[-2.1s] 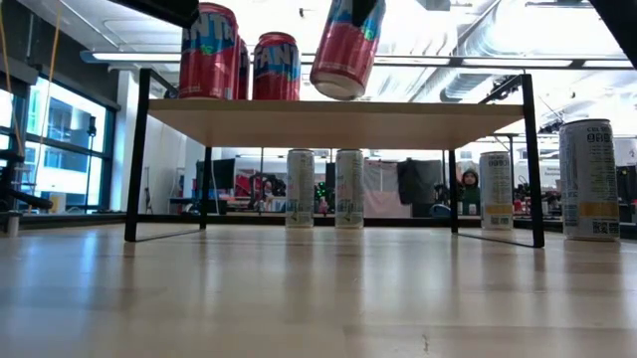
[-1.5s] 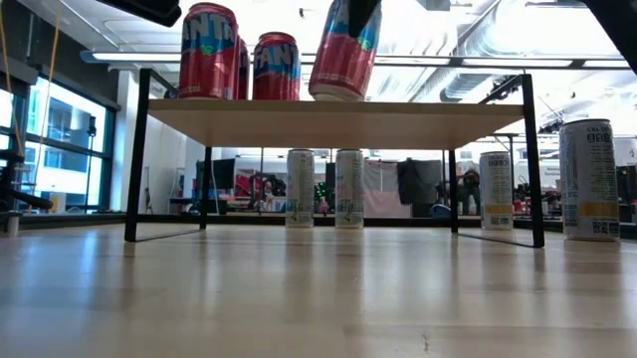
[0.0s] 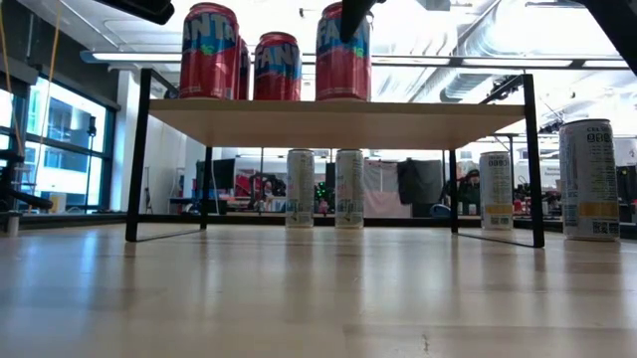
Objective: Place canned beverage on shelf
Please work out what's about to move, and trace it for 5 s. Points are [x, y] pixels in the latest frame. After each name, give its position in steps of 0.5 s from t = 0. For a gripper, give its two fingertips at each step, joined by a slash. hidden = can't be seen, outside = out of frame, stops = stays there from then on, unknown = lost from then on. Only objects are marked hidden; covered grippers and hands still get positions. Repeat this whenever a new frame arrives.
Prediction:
red Fanta can: [343, 54] [343, 54] [343, 54] [343, 54] [343, 54] [343, 54] [337, 54] [327, 55] [317, 55] [304, 54] [295, 55]
robot's left gripper: outside outside outside outside outside outside outside [269, 1]/outside [276, 3]/[276, 2] outside outside
robot's right gripper: [346, 39]/[344, 65] [357, 25]/[355, 53] [358, 20]/[355, 50] [359, 19]/[356, 49] [417, 18]/[410, 48] [389, 59]/[385, 75] [372, 57]/[371, 63] [356, 47]/[356, 53] [346, 41]/[346, 47] [334, 40]/[334, 45] [327, 36]/[328, 41]

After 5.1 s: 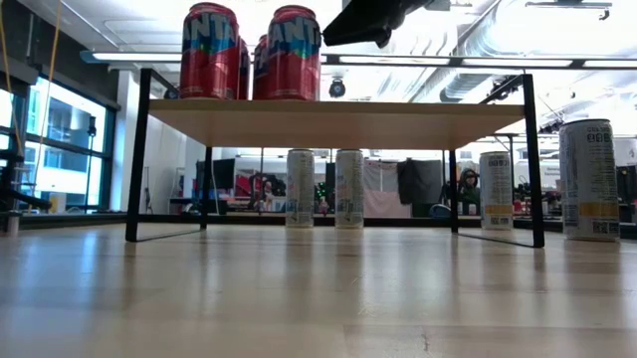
red Fanta can: [294, 55] [290, 55] [282, 55] [272, 54] [271, 54] [270, 54] [269, 53] [267, 53] stops
robot's right gripper: [325, 34]/[326, 39] [331, 41]/[331, 45] [314, 42]/[315, 46] [309, 38]/[310, 42] [303, 25]/[303, 31] [302, 26]/[303, 31] [302, 26]/[303, 31] [304, 28]/[306, 32] [299, 31]/[301, 35] [317, 18]/[318, 23] [318, 53]/[320, 55]

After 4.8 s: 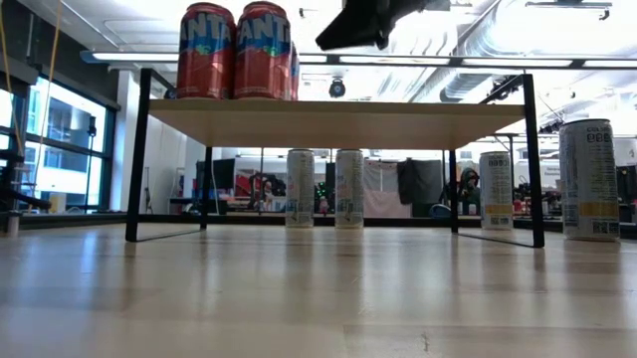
robot's right gripper: [320, 40]/[322, 44] [309, 56]/[311, 58] [306, 54]/[307, 54] [298, 56]/[298, 56] [314, 42]/[314, 42] outside outside [278, 5]/[306, 31] [292, 13]/[324, 35] outside outside/[597, 24]

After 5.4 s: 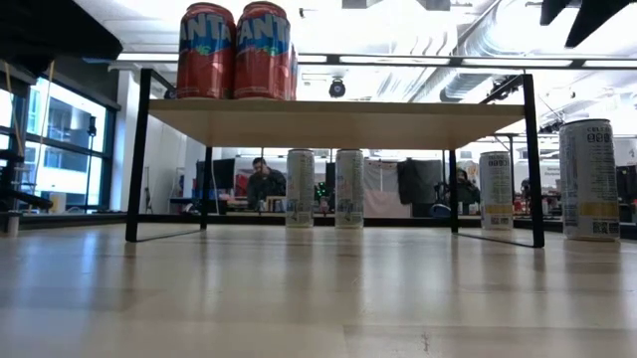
robot's left gripper: [128, 21]/[128, 21] [128, 22]/[128, 22] [151, 28]/[151, 28] [156, 33]/[156, 33] [157, 35]/[157, 35] [154, 37]/[153, 37] [152, 39]/[152, 39] stops
robot's right gripper: [541, 32]/[567, 49] [530, 68]/[557, 75] [552, 95]/[580, 98] [555, 106]/[584, 114] [554, 115]/[584, 118] [547, 115]/[577, 119] [549, 116]/[580, 120] [549, 115]/[579, 120] [549, 114]/[586, 120] [559, 132]/[611, 135] [553, 152]/[606, 154]

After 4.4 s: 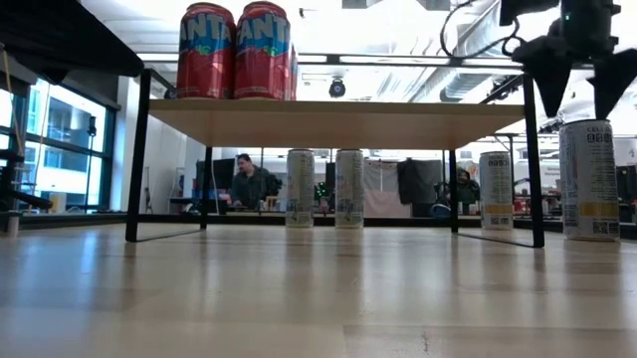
white Celsius can with yellow band: [589, 180] [586, 180] [583, 178] [571, 158] [518, 71] [467, 17] [429, 7] [406, 1] hidden hidden [397, 1]
robot's left gripper: [149, 40]/[148, 40] [147, 41]/[147, 41] [147, 40]/[147, 40] [143, 42]/[143, 42] [155, 44]/[155, 44] [165, 42]/[165, 42] outside outside outside outside outside
robot's right gripper: [551, 119]/[600, 123] [552, 151]/[607, 154] [557, 157]/[598, 157] [555, 132]/[591, 134] [514, 44]/[536, 57] outside outside outside outside outside outside

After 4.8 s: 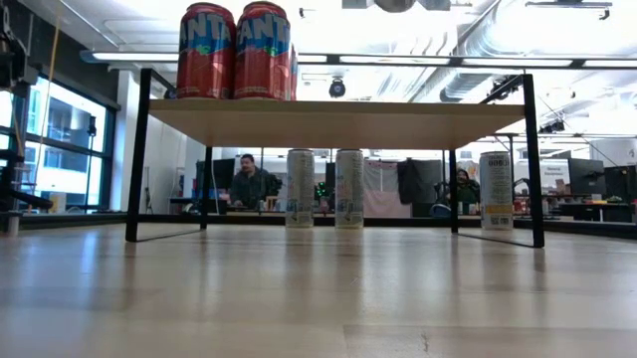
white Celsius can with yellow band: [397, 0] [398, 1] [397, 3] [397, 3] [404, 5] [415, 8] [428, 9] [438, 11] [427, 21] [419, 38] [413, 46]
robot's right gripper: outside outside outside outside outside outside outside outside outside outside/[409, 22] [413, 7]/[406, 30]

